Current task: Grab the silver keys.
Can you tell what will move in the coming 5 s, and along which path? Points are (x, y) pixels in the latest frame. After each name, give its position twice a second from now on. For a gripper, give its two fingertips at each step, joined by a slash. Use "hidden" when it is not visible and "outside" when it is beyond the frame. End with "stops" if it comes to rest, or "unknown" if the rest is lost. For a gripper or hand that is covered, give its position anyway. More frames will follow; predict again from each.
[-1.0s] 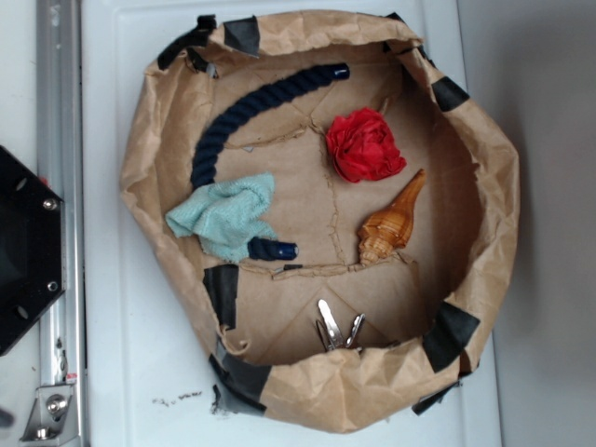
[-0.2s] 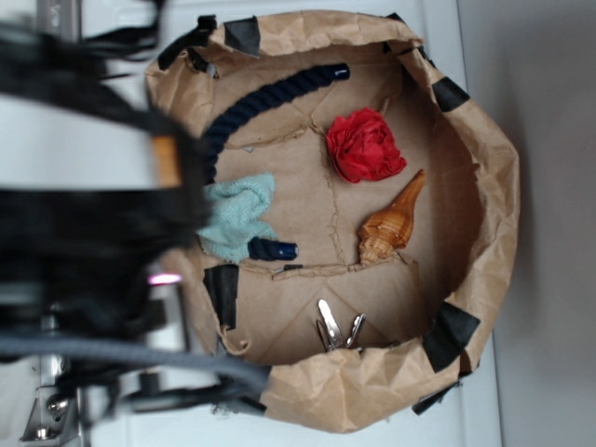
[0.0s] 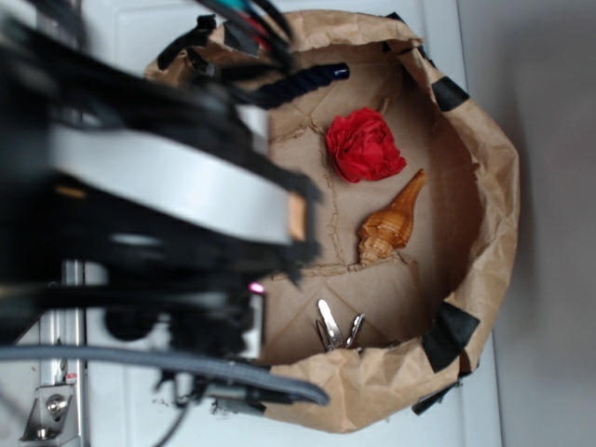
silver keys: (339, 332) (339, 332) (339, 332) (339, 332) (339, 332) (339, 332) (339, 336) (340, 343) (341, 350) (338, 348) (335, 336)
red crumpled flower: (364, 146) (364, 146) hidden hidden hidden hidden (355, 168) (359, 155) stops
orange conch shell: (390, 223) (390, 223) (390, 223) (390, 223) (390, 223) (390, 223) (390, 223) (393, 217) (397, 209) stops
black robot gripper: (244, 219)/(251, 158) (334, 196)/(333, 144) (359, 196)/(317, 161) (362, 204)/(311, 167) (368, 200)/(321, 163) (376, 196)/(333, 165) (359, 256)/(312, 228) (357, 279)/(308, 255) (363, 307)/(312, 293) (344, 313)/(304, 301) (324, 308)/(303, 300)

